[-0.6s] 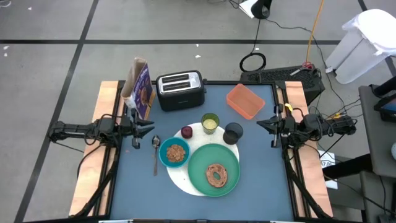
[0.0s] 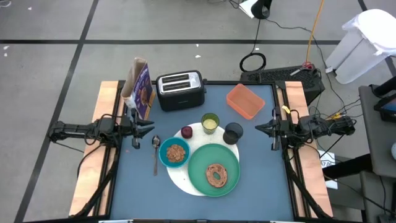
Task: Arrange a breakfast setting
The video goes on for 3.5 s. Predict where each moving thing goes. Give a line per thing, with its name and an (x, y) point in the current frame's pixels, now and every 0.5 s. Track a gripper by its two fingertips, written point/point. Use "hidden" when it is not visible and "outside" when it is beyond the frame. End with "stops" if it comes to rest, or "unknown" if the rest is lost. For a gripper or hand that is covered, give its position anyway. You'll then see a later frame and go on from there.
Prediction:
robot's right gripper: (256, 127)/(256, 127) (253, 133)/(253, 133) (251, 135)/(251, 135) (247, 130)/(247, 130) stops

